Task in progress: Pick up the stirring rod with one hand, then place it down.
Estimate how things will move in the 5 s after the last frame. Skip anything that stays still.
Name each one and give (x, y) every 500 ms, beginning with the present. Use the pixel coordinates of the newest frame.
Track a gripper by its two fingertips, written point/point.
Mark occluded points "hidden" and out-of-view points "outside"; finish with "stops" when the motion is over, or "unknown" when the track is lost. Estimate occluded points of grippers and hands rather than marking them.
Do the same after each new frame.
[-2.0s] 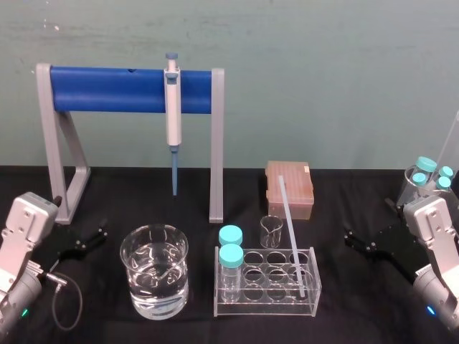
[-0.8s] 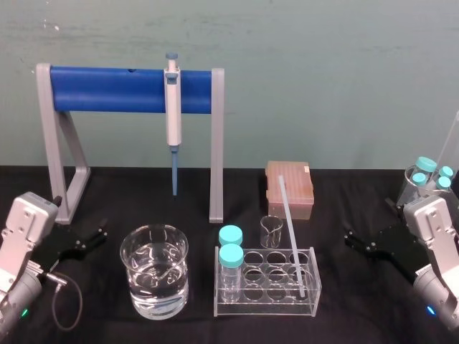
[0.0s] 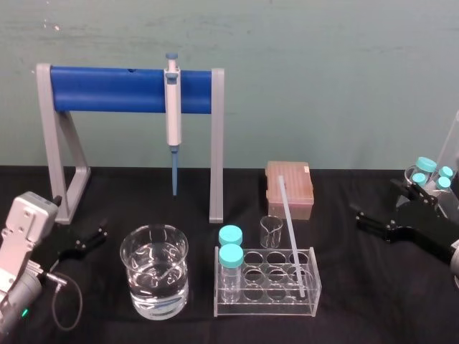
white stirring rod: (292, 236) (292, 236) (292, 236) (292, 236) (292, 236) (292, 236) (293, 235) (298, 232) (301, 218) (313, 196) (340, 167)
robot's right gripper: (350, 205)/(387, 183) (329, 211)/(356, 192) (299, 220)/(322, 204) (281, 221)/(304, 206) (264, 212)/(287, 200) (262, 210)/(281, 201) (272, 210)/(280, 206) (279, 207)/(281, 206) (277, 202)/(280, 201) (295, 169)/(297, 167) (323, 139)/(326, 137)

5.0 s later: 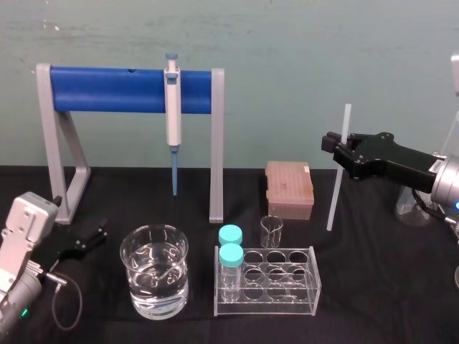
white stirring rod: (340, 167) (339, 168) (339, 169) (339, 169) (339, 169) (339, 169) (339, 169) (331, 167) (316, 180) (306, 198) (298, 213)
robot's right gripper: (323, 139)/(326, 137) (322, 141)/(324, 139) (321, 141)/(324, 139) (321, 141)/(323, 139) (321, 141)/(323, 139) (321, 141)/(323, 139) (321, 141)/(323, 139) (315, 138)/(318, 136) (298, 153)/(301, 151) (282, 173)/(284, 171) (278, 191)/(280, 189)

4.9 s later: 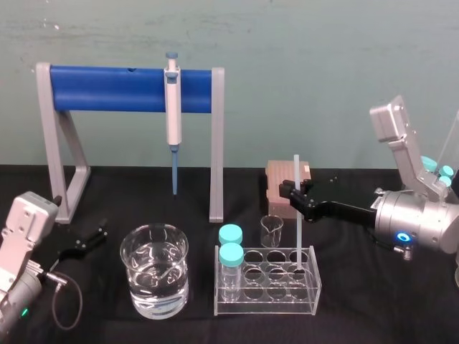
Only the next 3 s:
white stirring rod: (298, 212) (297, 218) (295, 225) (295, 228) (293, 233) stops
robot's right gripper: (279, 188)/(281, 186) (276, 196)/(278, 194) (276, 202)/(278, 200) (274, 205)/(277, 202) (268, 207)/(282, 197) (295, 187)/(326, 169) (336, 183)/(377, 172)

